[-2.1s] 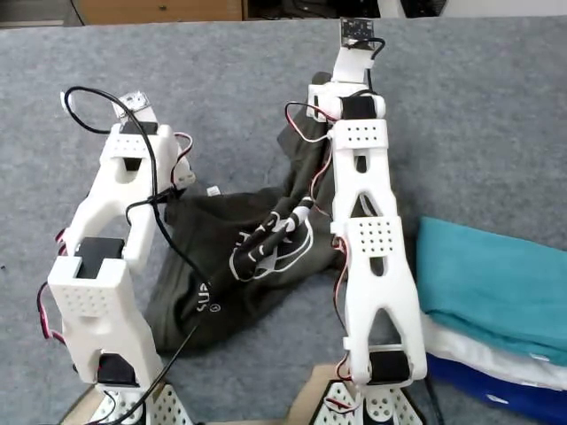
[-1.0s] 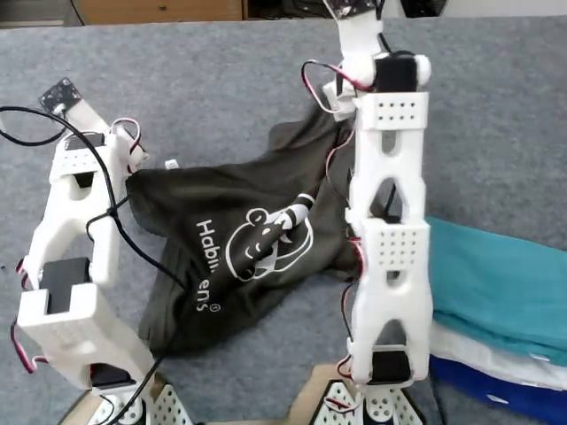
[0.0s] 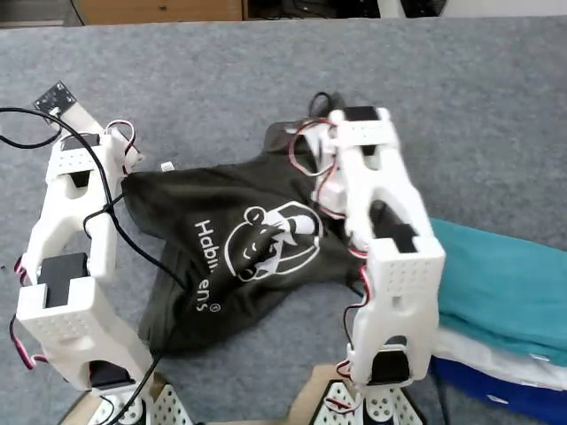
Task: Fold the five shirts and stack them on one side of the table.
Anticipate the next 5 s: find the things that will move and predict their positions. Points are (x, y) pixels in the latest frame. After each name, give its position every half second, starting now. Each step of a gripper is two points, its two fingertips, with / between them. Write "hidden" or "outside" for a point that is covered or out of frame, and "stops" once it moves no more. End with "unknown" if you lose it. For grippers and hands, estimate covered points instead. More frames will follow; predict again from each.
dark olive T-shirt with white print: (265, 228) (265, 231) (266, 234) (266, 234) (266, 234) (266, 234) (266, 234) (266, 233) (263, 218) (256, 177) (249, 131)
left gripper: (128, 180)/(123, 184) (127, 180)/(121, 185) (125, 181)/(120, 185) (125, 181)/(120, 185) (125, 181)/(120, 185) (125, 181)/(120, 185) (125, 181)/(120, 185) (125, 180)/(119, 184) (116, 162)/(110, 167) (88, 107)/(81, 113) (48, 48)/(39, 55)
right gripper: (341, 228)/(354, 223) (353, 219)/(367, 213) (366, 209)/(379, 204) (339, 150)/(355, 147) (319, 148)/(338, 146) (321, 143)/(342, 143) (330, 144)/(341, 144) (335, 141)/(341, 141) (338, 104)/(345, 104) (342, 55)/(350, 55) outside

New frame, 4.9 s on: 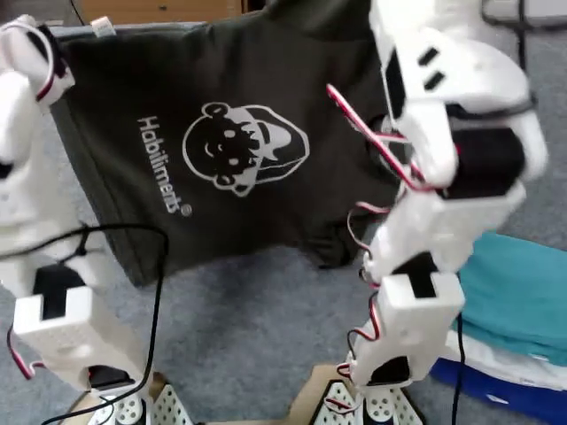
dark olive T-shirt with white print: (251, 133) (244, 124) (283, 186) (286, 188) (257, 177) (247, 160) (244, 151) (249, 157) (253, 186) (259, 201) (264, 205)
left gripper: (58, 46)/(49, 53) (7, 55)/(0, 62) outside outside (69, 108)/(60, 114) (85, 78)/(78, 83) (81, 54)/(74, 58) (98, 95)/(91, 100) (105, 145)/(98, 148) (125, 194)/(117, 197) (134, 225)/(127, 227)
right gripper: outside outside outside (554, 4)/(565, 7) outside outside outside (338, 4)/(346, 2) (349, 70)/(357, 67) (367, 116)/(375, 112) (385, 180)/(392, 177)

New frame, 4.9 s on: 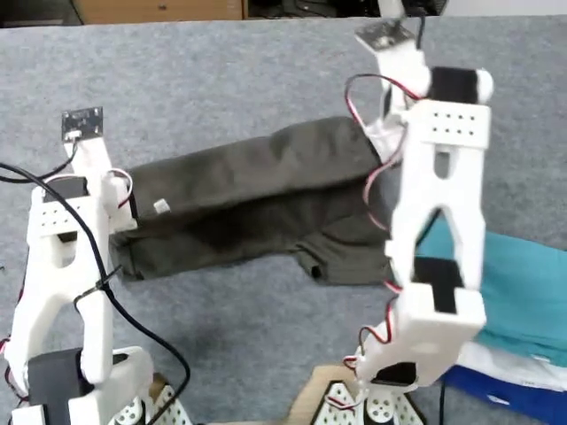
left gripper: (132, 220)/(125, 222) (140, 243)/(133, 244) (142, 256)/(135, 257) (143, 257)/(135, 258) (161, 259)/(129, 259) (113, 220)/(92, 222) (85, 212)/(68, 217) (54, 232)/(39, 240) (48, 260)/(35, 269) (66, 276)/(52, 284) (73, 288)/(57, 295)
right gripper: (384, 169)/(391, 166) (390, 224)/(397, 220) (391, 244)/(398, 241) (389, 249)/(399, 243) (381, 244)/(398, 236) (372, 214)/(387, 206) (324, 175)/(339, 169) (299, 162)/(314, 155) (312, 192)/(326, 186) (316, 231)/(329, 225) (323, 249)/(336, 243)

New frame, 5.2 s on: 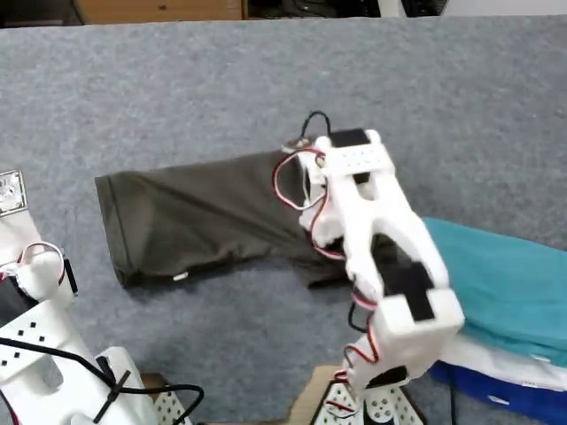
dark olive T-shirt with white print: (262, 213) (262, 212) (262, 206) stops
left gripper: (75, 292)/(59, 299) (92, 268)/(75, 276) (112, 246)/(97, 252) (133, 226)/(120, 230) (146, 229)/(132, 231) (157, 265)/(143, 267) (149, 276)/(136, 278) (138, 279)/(125, 282) (127, 282)/(114, 285) (141, 282)/(128, 284) (156, 282)/(142, 284)
right gripper: (326, 256)/(339, 250) (332, 205)/(345, 200) (337, 180)/(350, 174) (341, 162)/(353, 157) (367, 142)/(380, 137) (343, 214)/(356, 207) (331, 242)/(343, 235) (326, 254)/(337, 247) (320, 267)/(331, 259) (326, 234)/(338, 227) (332, 202)/(344, 195)

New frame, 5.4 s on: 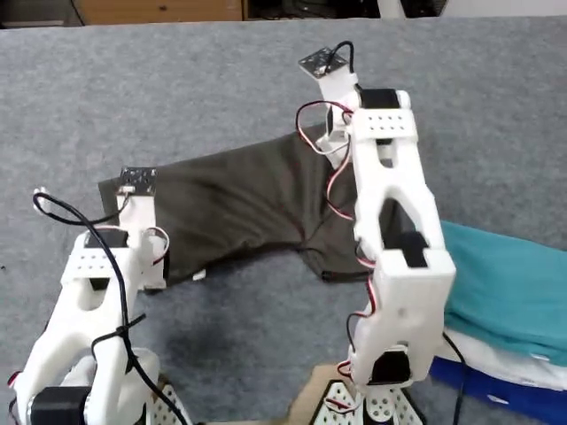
left gripper: (167, 282)/(153, 283) (145, 276)/(132, 279) (130, 249)/(118, 252) (127, 219)/(115, 223) (124, 190)/(111, 194) (122, 197)/(110, 203) (121, 229)/(111, 237) (121, 236)/(111, 243) stops
right gripper: (338, 176)/(349, 169) (334, 173)/(346, 166) (336, 158)/(347, 151) (339, 147)/(351, 140) (342, 137)/(355, 130) (354, 162)/(365, 153) (371, 211)/(379, 199) (368, 249)/(374, 230) (360, 285)/(363, 258) (355, 278)/(357, 259) (351, 252)/(352, 243)

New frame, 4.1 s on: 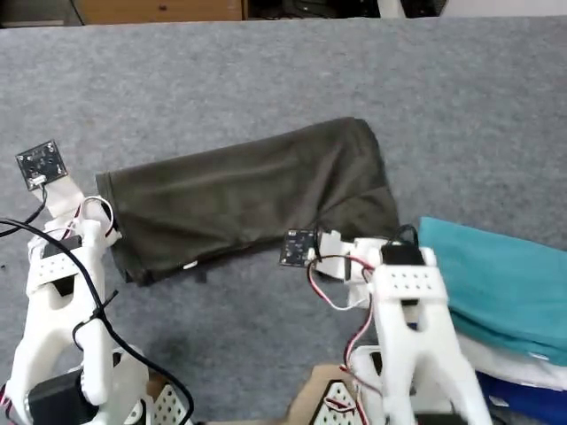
dark olive T-shirt with white print: (258, 199) (257, 199) (251, 196) (241, 193) stops
left gripper: (120, 236)/(110, 243) (121, 236)/(111, 243) (121, 236)/(112, 243) (121, 236)/(112, 243) (121, 236)/(112, 243) (121, 236)/(112, 243) (116, 221)/(106, 229) (108, 197)/(96, 204) (121, 207)/(103, 216) (131, 217)/(110, 226) (123, 219)/(109, 226)
right gripper: (359, 292)/(361, 264) (354, 274)/(356, 258) (350, 240)/(351, 231) (341, 196)/(342, 188) (330, 187)/(332, 175) (328, 190)/(332, 168) (333, 194)/(340, 175) (329, 189)/(342, 177) (351, 175)/(369, 162) (371, 162)/(392, 149) (375, 160)/(389, 152)

